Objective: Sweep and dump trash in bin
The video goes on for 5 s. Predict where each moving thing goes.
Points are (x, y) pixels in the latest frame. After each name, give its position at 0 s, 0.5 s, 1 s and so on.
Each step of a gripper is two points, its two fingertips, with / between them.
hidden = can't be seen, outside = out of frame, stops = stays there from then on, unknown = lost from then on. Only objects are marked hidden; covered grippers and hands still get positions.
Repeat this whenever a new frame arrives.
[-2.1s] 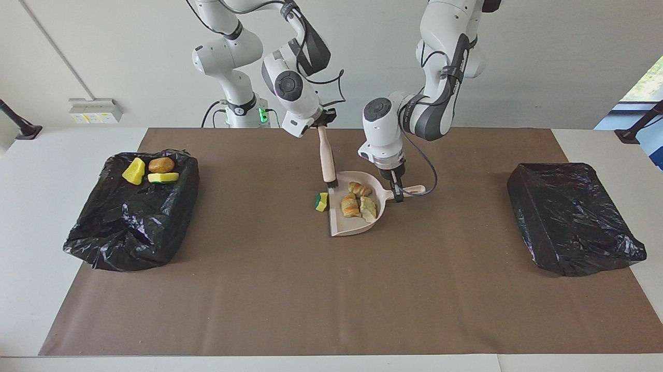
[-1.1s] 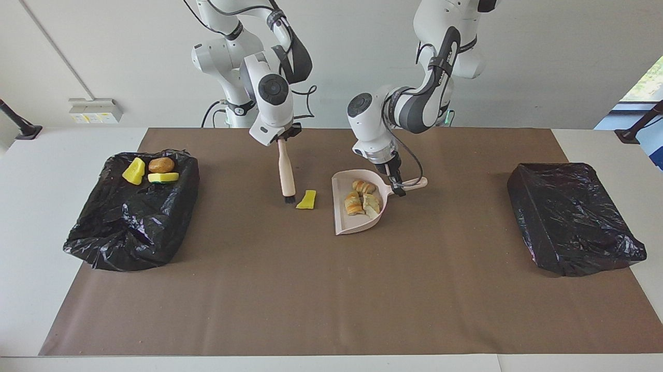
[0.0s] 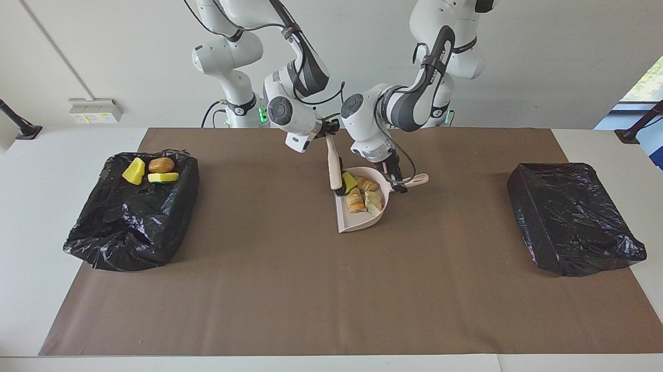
pink-handled brush: (335, 163) (335, 160) (341, 147) (338, 137) (328, 145) stops
pink dustpan: (365, 197) (369, 206) (385, 212) (413, 214) (474, 204) (557, 187) (605, 183) (625, 190) (642, 181) (638, 179) (595, 196)
yellow-green sponge piece: (349, 183) (350, 188) (367, 191) (395, 192) (445, 183) (520, 168) (564, 167) (573, 180) (554, 191) (546, 195) hidden
small croissant: (367, 185) (373, 192) (388, 198) (417, 200) (470, 189) (545, 171) (589, 168) (601, 179) (582, 189) (573, 193) hidden
golden bread chunk: (355, 202) (358, 210) (375, 215) (405, 219) (465, 208) (551, 190) (598, 188) (608, 200) (580, 208) (569, 212) hidden
pale bread chunk: (373, 202) (377, 211) (393, 218) (424, 222) (488, 210) (575, 190) (623, 185) (634, 195) (606, 210) (595, 216) hidden
robot's left gripper: (402, 185)/(404, 192) (408, 195)/(410, 201) (426, 202)/(427, 210) (458, 205)/(461, 213) (517, 188)/(523, 196) (601, 160)/(611, 167) (647, 157)/(658, 163) outside outside outside (641, 159)/(653, 165)
robot's right gripper: (327, 135)/(333, 133) (327, 133)/(333, 131) (335, 119)/(342, 118) (335, 111)/(341, 110) (326, 122)/(333, 122) (327, 127)/(334, 127) (325, 130)/(337, 129) (318, 133)/(343, 130) (286, 135)/(315, 135) (226, 145)/(258, 149) (173, 138)/(206, 141)

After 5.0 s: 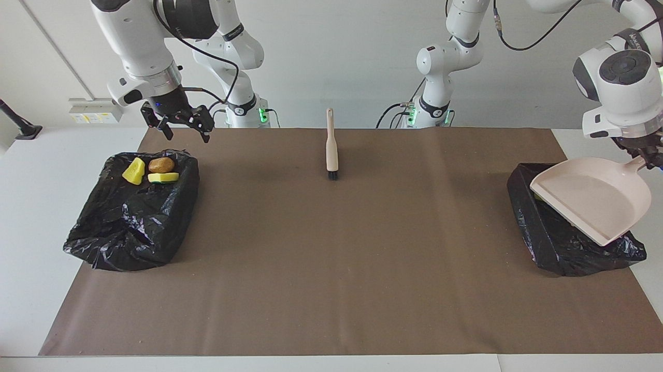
pink dustpan: (595, 196) (540, 213) (496, 227) (463, 249) (420, 260) (385, 266) (341, 272) (346, 267) stops
robot's left gripper: (641, 159)/(653, 165) (566, 177)/(578, 182) (506, 185)/(518, 189) (451, 211)/(462, 211) (396, 218)/(407, 218) (371, 226)/(381, 226) (337, 233)/(347, 233) (342, 227)/(353, 228) (337, 227)/(363, 227) (379, 216)/(412, 217) (466, 167)/(504, 170)
robot's right gripper: (173, 138)/(206, 141) (153, 133)/(187, 133) (151, 133)/(186, 133) (148, 126)/(184, 126) (144, 116)/(180, 116) (144, 116)/(180, 116) (144, 116)/(180, 116) (149, 116)/(185, 118) (138, 116)/(176, 118) stops

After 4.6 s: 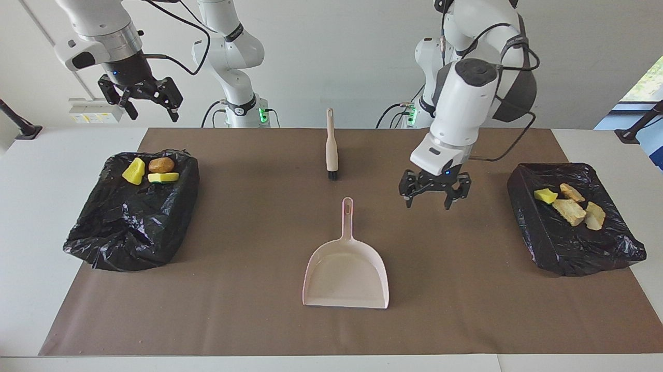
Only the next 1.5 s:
robot's left gripper: (409, 206)/(444, 207) (479, 155)/(518, 158) (520, 126)/(563, 131) (518, 117)/(559, 122)

